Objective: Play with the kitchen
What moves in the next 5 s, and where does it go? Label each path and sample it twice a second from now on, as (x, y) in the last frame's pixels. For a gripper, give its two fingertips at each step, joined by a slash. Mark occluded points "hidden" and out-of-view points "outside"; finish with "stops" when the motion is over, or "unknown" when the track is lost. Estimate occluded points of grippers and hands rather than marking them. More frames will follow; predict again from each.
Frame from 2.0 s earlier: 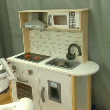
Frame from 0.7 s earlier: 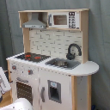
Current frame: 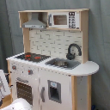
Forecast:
white oven door with window and gray handle: (25, 92) (25, 92) (25, 92) (25, 92) (25, 92) (25, 92) (25, 92) (25, 92) (25, 92) (22, 94) (19, 94)
robot gripper: (9, 74)/(13, 86) (11, 75)/(14, 87) (13, 76)/(16, 88) (17, 78)/(19, 89) (20, 78)/(21, 90) (22, 78)/(23, 90) (26, 77)/(25, 89) (26, 77)/(26, 88) (26, 77)/(26, 87) (22, 80)/(22, 85) (18, 81)/(19, 86)

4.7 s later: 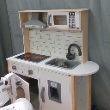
white oven door with window and gray handle: (21, 94) (19, 95) (17, 95) (15, 95) stops
robot gripper: (20, 82)/(21, 84) (17, 81)/(18, 86) (14, 80)/(15, 88) (8, 79)/(11, 89) (3, 76)/(6, 88) (1, 75)/(5, 86) (0, 72)/(5, 83) (0, 68)/(5, 79) (0, 64)/(4, 74) (0, 59)/(4, 70) (1, 56)/(5, 68)

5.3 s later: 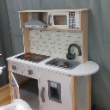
robot gripper: (1, 55)/(5, 67) (3, 55)/(7, 66) (7, 54)/(9, 66) (10, 56)/(11, 65) (13, 58)/(13, 66) (15, 60)/(15, 68) (18, 62)/(17, 70) (19, 65)/(18, 72) (20, 69)/(20, 75) (22, 73)/(23, 79) (22, 77)/(24, 83)

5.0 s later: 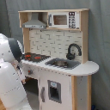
robot gripper: (22, 77)/(24, 83) (23, 78)/(26, 83) (24, 79)/(27, 84) (24, 81)/(27, 85) (25, 82)/(28, 87) (21, 83)/(24, 88) (18, 83)/(20, 88) (12, 84)/(15, 89) (8, 84)/(11, 89) (7, 84)/(9, 89) (6, 84)/(8, 88)

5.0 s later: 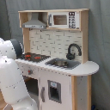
robot gripper: (6, 84)/(8, 88) (6, 83)/(8, 88) (5, 82)/(8, 87) (5, 81)/(7, 86) (5, 79)/(7, 84) (6, 76)/(9, 81) (7, 74)/(10, 79) (8, 73)/(10, 78) (7, 71)/(10, 76) (7, 70)/(9, 74) (6, 69)/(8, 74)

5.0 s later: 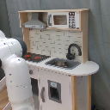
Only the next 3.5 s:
robot gripper: (6, 69)/(8, 74) (5, 68)/(7, 73) (4, 68)/(7, 73) (5, 68)/(7, 73) (5, 67)/(8, 72) (9, 67)/(11, 72) (13, 66)/(15, 72) (16, 66)/(18, 71)

